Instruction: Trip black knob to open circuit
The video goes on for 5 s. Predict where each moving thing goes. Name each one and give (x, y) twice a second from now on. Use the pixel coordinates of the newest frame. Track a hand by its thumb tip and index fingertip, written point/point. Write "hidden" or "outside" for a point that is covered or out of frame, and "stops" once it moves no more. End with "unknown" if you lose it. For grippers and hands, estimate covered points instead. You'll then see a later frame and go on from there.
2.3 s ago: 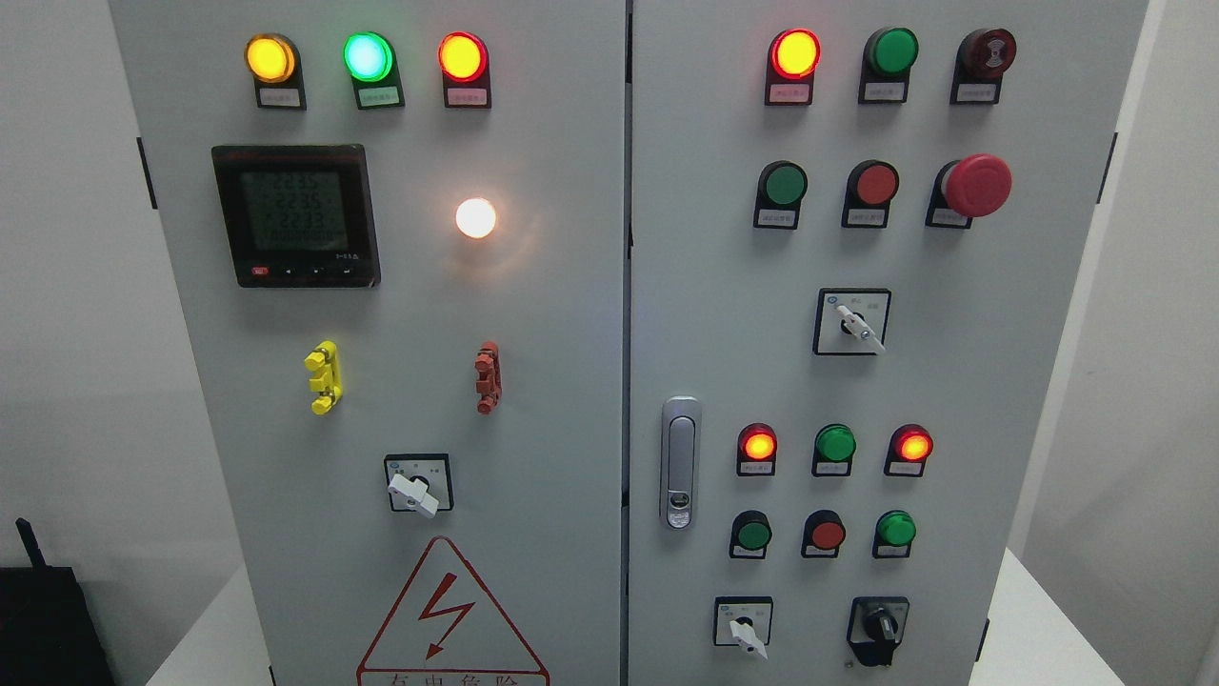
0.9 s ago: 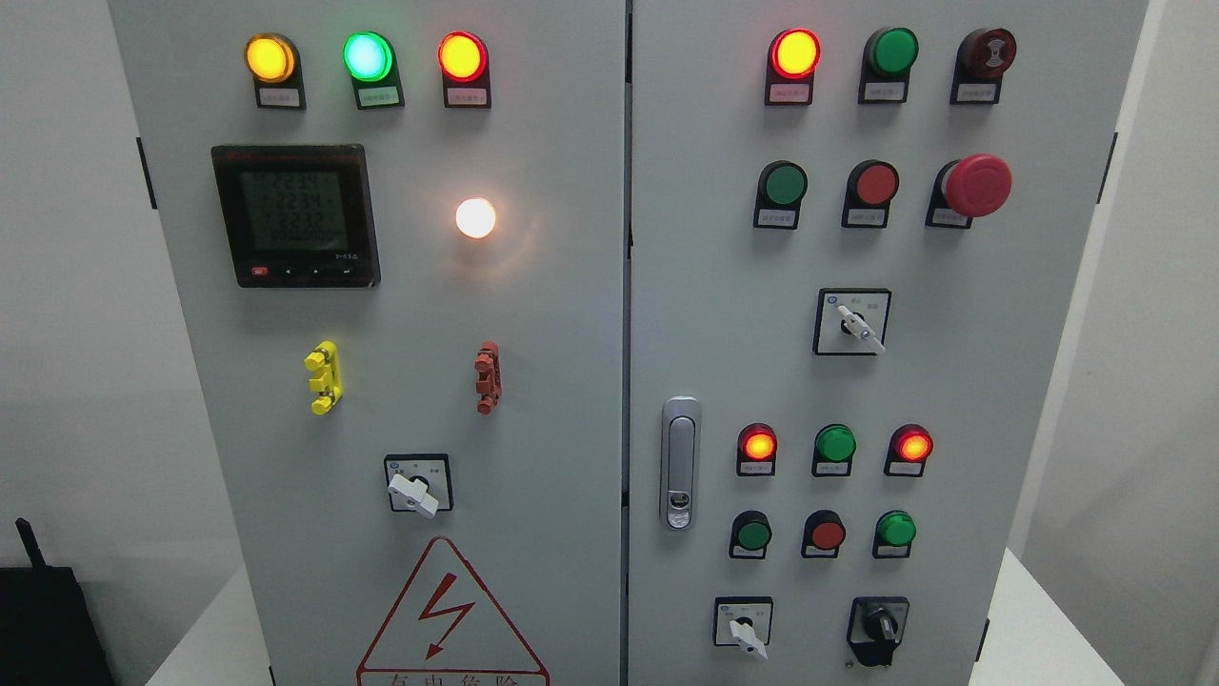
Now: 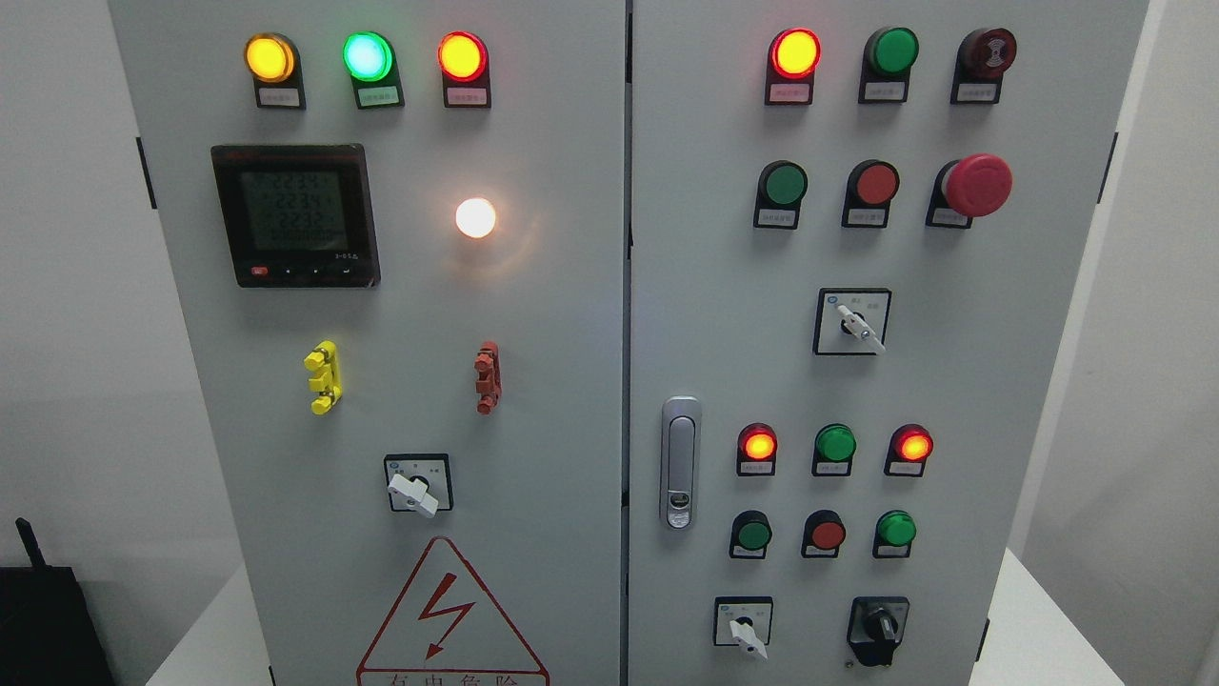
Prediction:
robot hand: outside outside (933, 684)/(928, 676) (928, 684)/(921, 672) (921, 684)/(913, 665) (914, 684)/(905, 659) (914, 684)/(903, 657) stops

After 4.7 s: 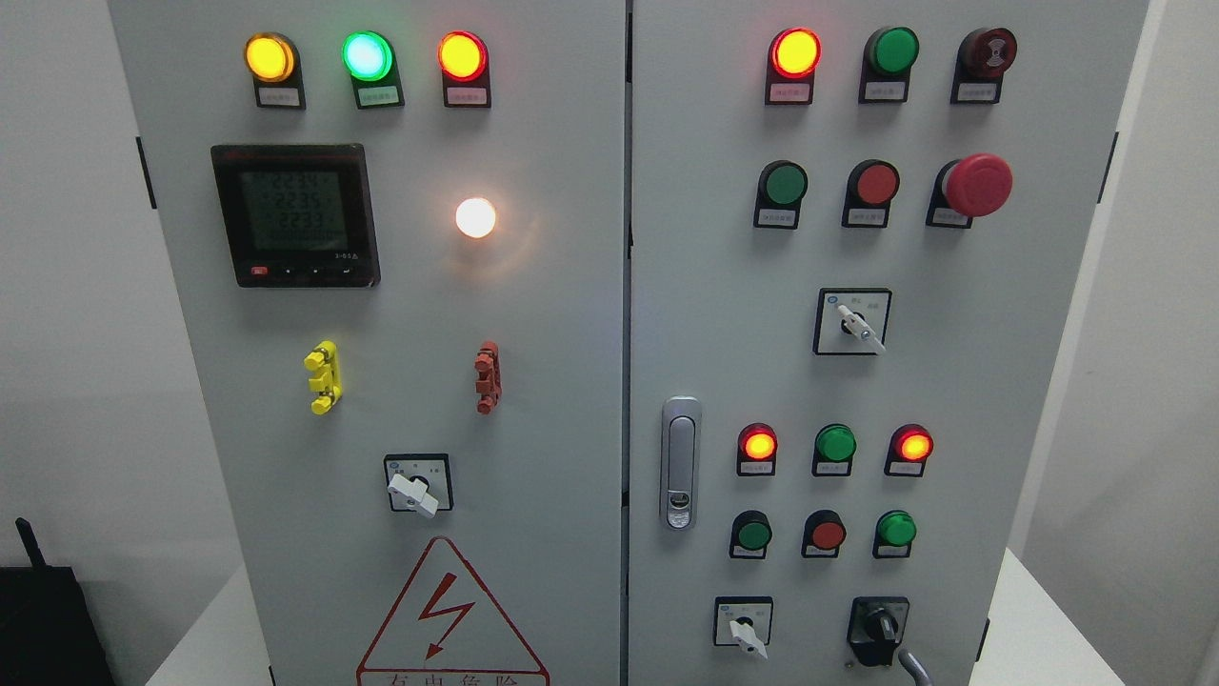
robot hand: (914, 684)/(901, 654) (907, 684)/(893, 654) (903, 684)/(890, 654) (899, 684)/(886, 654) (896, 684)/(883, 654) (893, 684)/(880, 654) stops

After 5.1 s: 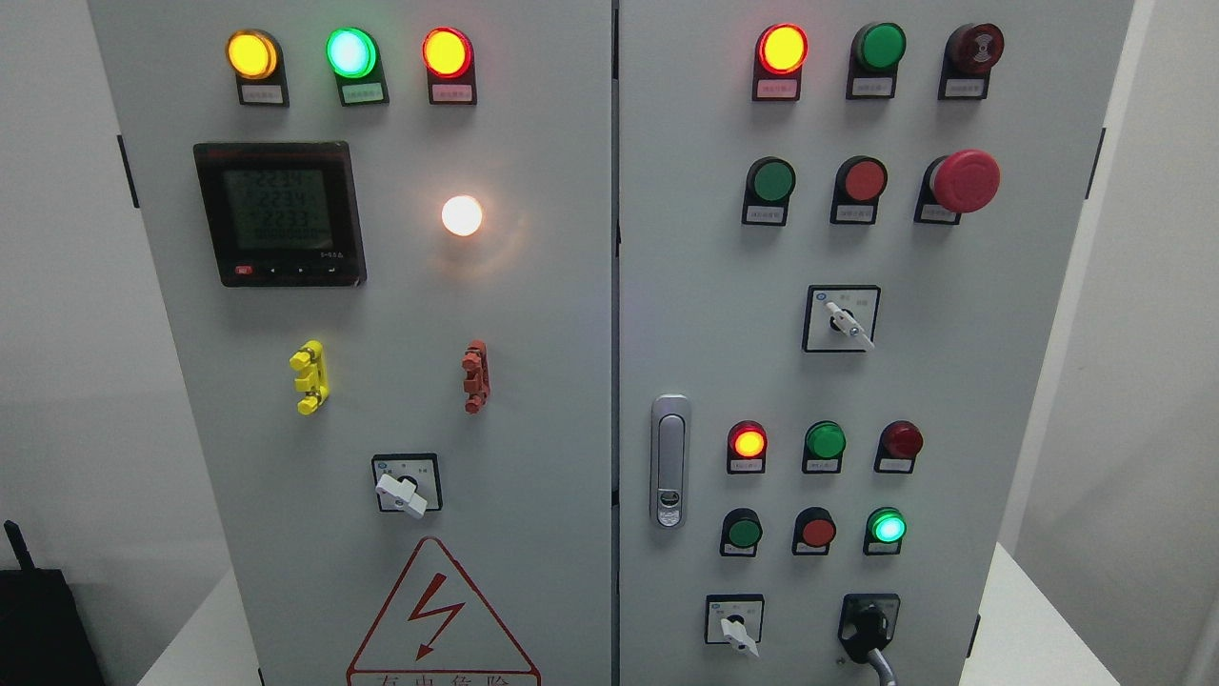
robot hand: (884, 684)/(872, 654) (884, 684)/(872, 654) (884, 684)/(872, 654) (884, 684)/(873, 654) (886, 684)/(875, 654) (890, 684)/(877, 654) (892, 684)/(879, 654) (896, 684)/(883, 654) (903, 684)/(889, 654) (910, 684)/(898, 654) (915, 684)/(903, 655)

